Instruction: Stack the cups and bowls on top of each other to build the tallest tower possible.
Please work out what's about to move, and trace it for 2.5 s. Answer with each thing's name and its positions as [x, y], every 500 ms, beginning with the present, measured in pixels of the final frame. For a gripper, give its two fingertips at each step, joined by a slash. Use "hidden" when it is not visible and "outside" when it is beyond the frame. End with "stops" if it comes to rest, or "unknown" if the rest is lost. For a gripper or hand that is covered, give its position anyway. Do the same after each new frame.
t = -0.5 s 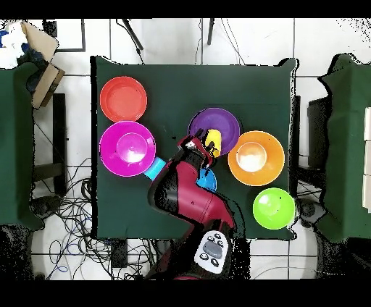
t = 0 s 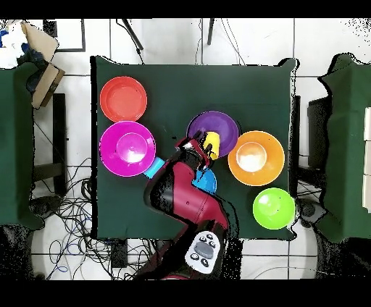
purple bowl: [213, 135] [203, 144] [184, 151] [177, 143] stops
green bowl: hidden [207, 141] [189, 143] [181, 136] stops
yellow cup: [211, 145] [202, 154] [173, 163] stops
gripper: [204, 132]/[210, 142] [198, 142]/[204, 152] [198, 152]/[204, 162] [202, 153]/[208, 164] [209, 154]/[214, 164] [211, 153]/[216, 163]

